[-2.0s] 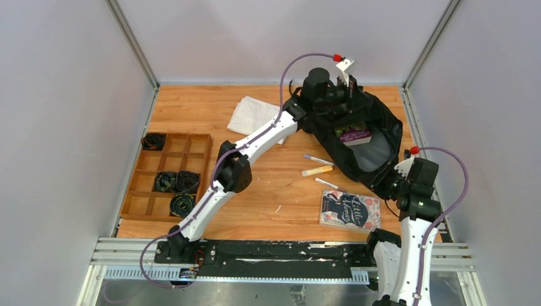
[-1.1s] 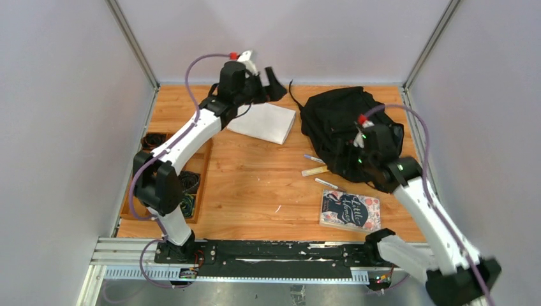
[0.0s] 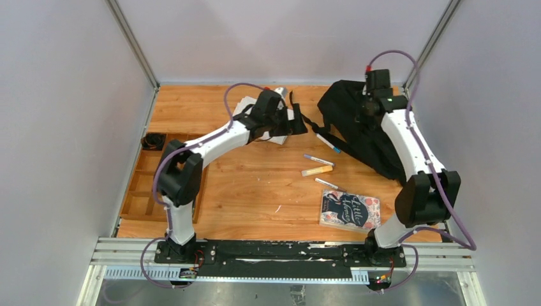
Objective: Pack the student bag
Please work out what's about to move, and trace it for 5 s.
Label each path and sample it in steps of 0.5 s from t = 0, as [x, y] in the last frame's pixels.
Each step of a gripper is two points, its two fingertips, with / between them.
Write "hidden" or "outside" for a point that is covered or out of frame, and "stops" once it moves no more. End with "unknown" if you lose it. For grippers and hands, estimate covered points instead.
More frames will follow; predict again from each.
white marker with blue cap: [328, 143] [329, 144] [330, 145] [325, 147] [314, 153] [303, 158] stops
robot's left gripper: [287, 132]/[306, 130] [320, 136]/[335, 132] [336, 138]/[348, 132] [336, 147]/[347, 141] [309, 154]/[323, 149] [303, 143]/[320, 141] [299, 146]/[318, 149] [305, 170]/[323, 179] [302, 182]/[320, 190] [298, 180]/[317, 188] [287, 175]/[307, 183]
robot's right gripper: [360, 119]/[360, 119] [359, 122]/[359, 122] [358, 121]/[358, 121] [358, 121]/[358, 121] [357, 122]/[357, 122] [325, 119]/[335, 122] [358, 134]/[374, 140] [356, 188]/[368, 197] [353, 203]/[365, 213] [373, 195]/[386, 208] [352, 188]/[367, 198]

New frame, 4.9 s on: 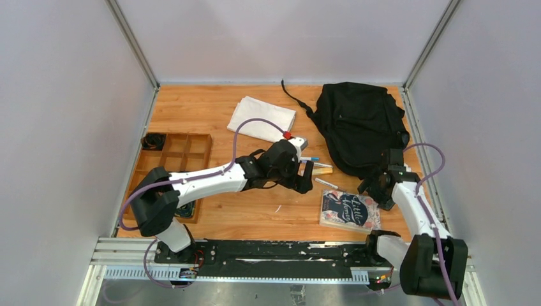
Little Women book: [350, 210] [350, 210] [350, 210] [350, 210] [350, 210] [350, 210] [350, 210] [339, 209] [312, 205] [286, 200] [273, 198]
robot's left gripper: [292, 178]/[311, 186] [282, 176]/[302, 183] [280, 175]/[301, 183] [261, 163]/[283, 168] [261, 168]/[282, 173] [264, 170]/[285, 176] [266, 171]/[287, 176] [266, 171]/[287, 177] [266, 171]/[287, 177] [260, 171]/[280, 179] [257, 169]/[278, 173]
robot's right gripper: [360, 193]/[376, 205] [357, 186]/[373, 196] [357, 187]/[372, 199] [307, 197]/[322, 202] [361, 184]/[376, 198] [363, 195]/[377, 213] [352, 187]/[366, 202] [371, 198]/[385, 217] [345, 190]/[358, 205] [306, 204]/[322, 211] [290, 193]/[306, 196]

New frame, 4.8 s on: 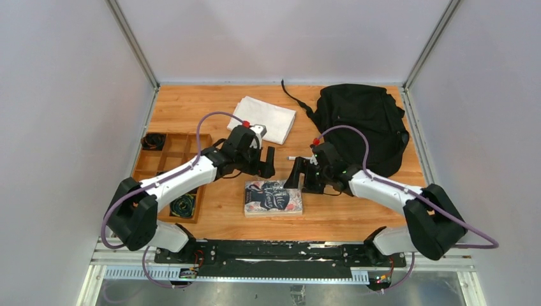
Little Women book: [273, 198] [272, 198] [269, 197] [266, 196] [265, 195] [265, 195] [260, 196] stops
robot's left gripper: [254, 168]/[275, 173] [257, 168]/[278, 169] [255, 181]/[274, 181] [246, 199]/[264, 197] [250, 163]/[271, 162] [251, 160]/[272, 159] [242, 164]/[261, 162] [240, 167]/[259, 165] [237, 169]/[257, 167] [228, 171]/[249, 169] [222, 196]/[242, 187]
robot's right gripper: [284, 187]/[301, 191] [288, 225]/[305, 222] [280, 215]/[297, 214] [268, 182]/[285, 182] [287, 197]/[303, 197] [289, 207]/[306, 209] [265, 209]/[281, 208] [275, 205]/[275, 205] [290, 188]/[297, 187] [283, 224]/[295, 218] [271, 195]/[282, 192]

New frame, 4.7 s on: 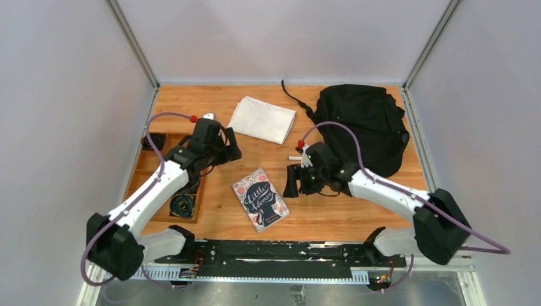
Little Women book: [260, 199] [259, 199] [260, 198] [268, 188] [271, 182] [268, 175] [270, 158] [271, 142] [274, 128] [294, 134] [390, 156]
robot's left gripper: [218, 160]/[240, 153] [234, 201]/[251, 191] [240, 195]/[256, 186] [240, 191]/[259, 186] [255, 198]/[266, 192] [264, 175]/[266, 173] [263, 135]/[265, 133] [266, 132]/[267, 129] [271, 131]/[271, 128] [274, 135]/[279, 122] [310, 117]/[331, 127]
robot's right gripper: [283, 196]/[297, 192] [270, 202]/[278, 200] [273, 204]/[273, 204] [284, 190]/[284, 190] [285, 192]/[285, 192] [288, 186]/[295, 185] [296, 174]/[300, 181] [286, 152]/[287, 161] [282, 135]/[281, 138] [299, 140]/[300, 142] [388, 164]/[393, 167]

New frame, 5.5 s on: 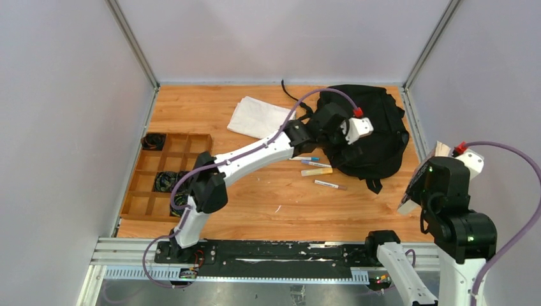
black backpack: [360, 129] [360, 129] [360, 129] [361, 130] [361, 133] [359, 137] stops
Little Women book: [424, 178] [435, 181] [440, 183] [430, 185] [411, 181] [394, 169] [376, 157] [364, 157] [361, 158] [359, 146] [354, 141]
robot's left gripper: [337, 138]/[347, 161] [356, 154]/[360, 178] [356, 157]/[359, 175] [359, 154]/[359, 154] [355, 111]/[356, 111] [364, 111]/[364, 111] [365, 115]/[365, 115] [365, 118]/[365, 119] [365, 121]/[365, 121] stops
robot's right gripper: [418, 183]/[425, 187] [433, 186]/[440, 191] [433, 189]/[440, 193] [429, 190]/[436, 194] [400, 188]/[406, 191] [367, 176]/[372, 179] [365, 164]/[368, 168] [362, 171]/[363, 175] [361, 163]/[362, 167] [360, 147]/[360, 151] [355, 146]/[355, 150]

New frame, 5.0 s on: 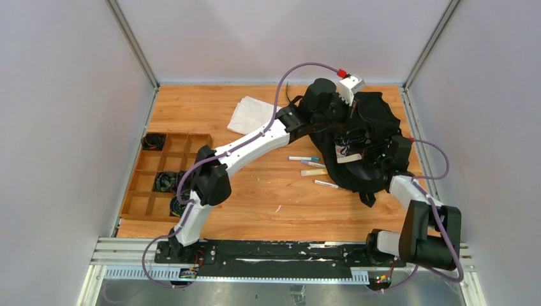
black backpack: [358, 140] [357, 141] [356, 142] [356, 142] [356, 143] [356, 143] [356, 143] [355, 144] [350, 147] [343, 149] [344, 149]
white marker with blue cap: [303, 158] [303, 158] [303, 158] [303, 158] [303, 158] [303, 158] [303, 158] hidden hidden [276, 159] hidden
white marker with purple cap: [317, 164] [317, 164] [317, 164] [317, 164] [317, 164] [317, 164] [317, 164] [317, 164] hidden [287, 161] hidden
yellow highlighter: [317, 171] [317, 171] [317, 171] [317, 171] [317, 171] [317, 171] [317, 171] [315, 171] [302, 170] [290, 169] [290, 169]
white marker with brown cap: [330, 184] [330, 184] [330, 184] [330, 184] [330, 184] [330, 184] [330, 184] [330, 184] hidden [304, 188] [304, 188]
robot's left gripper: [366, 125]/[366, 125] [365, 126]/[365, 126] [365, 127]/[365, 127] [366, 127]/[366, 127] [366, 128]/[366, 128] [356, 125]/[370, 136] [315, 130]/[333, 138] [298, 158]/[316, 163] [299, 155]/[317, 160] [295, 151]/[312, 157] [323, 161]/[337, 171]
robot's right gripper: [355, 146]/[356, 150] [356, 132]/[360, 147] [360, 142]/[369, 160] [361, 166]/[361, 166] [358, 150]/[358, 150] [370, 158]/[375, 163] [391, 155]/[407, 167] [383, 169]/[388, 173] [357, 183]/[357, 183] [354, 172]/[363, 178] [365, 165]/[371, 169]

